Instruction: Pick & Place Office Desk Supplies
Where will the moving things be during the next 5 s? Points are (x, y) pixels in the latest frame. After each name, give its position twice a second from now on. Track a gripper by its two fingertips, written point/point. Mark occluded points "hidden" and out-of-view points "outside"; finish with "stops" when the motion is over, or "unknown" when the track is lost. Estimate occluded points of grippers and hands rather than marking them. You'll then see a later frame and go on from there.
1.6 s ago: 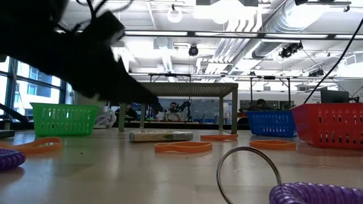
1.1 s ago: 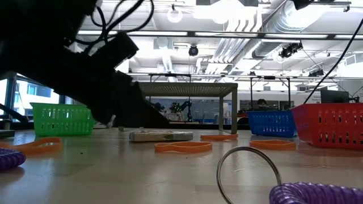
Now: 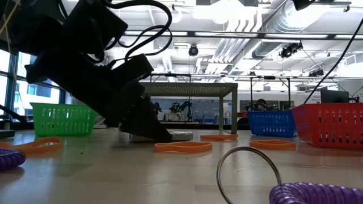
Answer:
white and green gum pack: (161, 136) (154, 121) (136, 110) (101, 104) (65, 98) (48, 98) (51, 99) (53, 100) (54, 100) (58, 100) hidden
robot's left gripper: (156, 142)/(162, 146) (157, 139)/(159, 142) (133, 93)/(132, 93) (73, 85)/(80, 83) (56, 92)/(67, 92) (52, 103)/(63, 105) (55, 103)/(65, 106) (58, 102)/(68, 105) (57, 102)/(68, 105) (63, 104)/(74, 106) (66, 101)/(77, 104)

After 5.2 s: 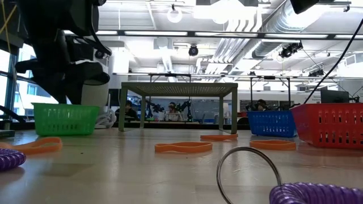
robot's left gripper: (65, 101)/(78, 104) (74, 91)/(84, 94) (45, 70)/(21, 66) outside outside outside outside outside outside outside outside
robot's right gripper: outside outside outside outside/(267, 0) outside/(267, 8) outside/(265, 5) stops

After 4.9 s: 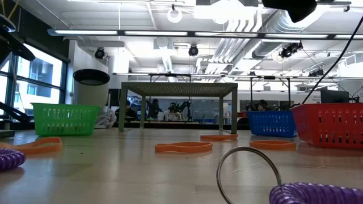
blue coil keychain: hidden hidden hidden (77, 60) (165, 33) (189, 30) (191, 32) (193, 33) (200, 37) (233, 49) (266, 61)
robot's left gripper: outside outside outside (75, 55)/(74, 55) (170, 25)/(170, 25) (181, 31)/(181, 31) (185, 26)/(185, 26) (185, 27)/(186, 26) (190, 33)/(191, 32) (188, 16)/(190, 7) (180, 6)/outside
robot's right gripper: outside/(265, 3) outside/(270, 4) (281, 13)/(260, 34) outside/(249, 12) outside/(224, 21) (212, 9)/(213, 33) (192, 19)/(194, 41) (195, 33)/(195, 34) (198, 42)/(198, 42) (229, 58)/(229, 58) (272, 57)/(272, 57)

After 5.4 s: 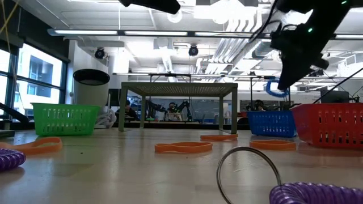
blue coil keychain: (277, 89) (278, 97) hidden hidden hidden hidden hidden hidden hidden hidden hidden
robot's left gripper: (176, 8)/outside (172, 13)/outside (171, 14)/outside (167, 16)/outside (163, 19)/outside (163, 19)/outside (163, 19)/outside (163, 20)/outside (161, 22)/(150, 3) stops
robot's right gripper: (280, 89)/(280, 89) (280, 96)/(282, 96) (267, 91)/(275, 94) (240, 45)/(237, 54) (236, 99)/(227, 98) (230, 126)/(223, 122) (219, 118)/(215, 117) (215, 117)/(213, 116) (220, 138)/(219, 134) (225, 147)/(224, 145) (219, 141)/(219, 141)

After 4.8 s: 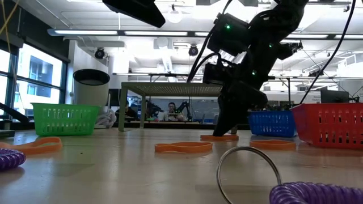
orange rubber band: (220, 137) (222, 127) (239, 72) (309, 47) (350, 55) (357, 72) (345, 96) hidden hidden hidden hidden
robot's left gripper: (161, 22)/(151, 3) (160, 23)/(150, 4) (158, 24)/(148, 5) (155, 22)/(143, 1) (155, 22)/outside (152, 24)/(139, 2) (156, 28)/(145, 7) (156, 27)/(145, 7) (156, 28)/(146, 8) (163, 30)/(150, 19) (165, 80)/(157, 80)
robot's right gripper: (222, 146)/(222, 146) (218, 121)/(218, 121) (229, 65)/(229, 65) (303, 39)/(303, 39) (362, 44)/(362, 44) (361, 65)/(361, 65) (345, 94)/(345, 94) (337, 97)/(336, 97) (323, 86)/(314, 86) (313, 34)/(303, 41) outside

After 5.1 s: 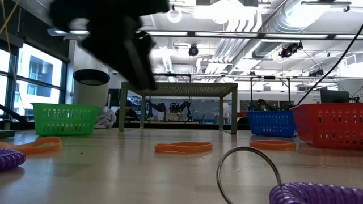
robot's left gripper: (152, 87)/(139, 87) (54, 65)/(21, 55) (15, 60)/outside (28, 56)/outside outside outside outside outside outside outside outside

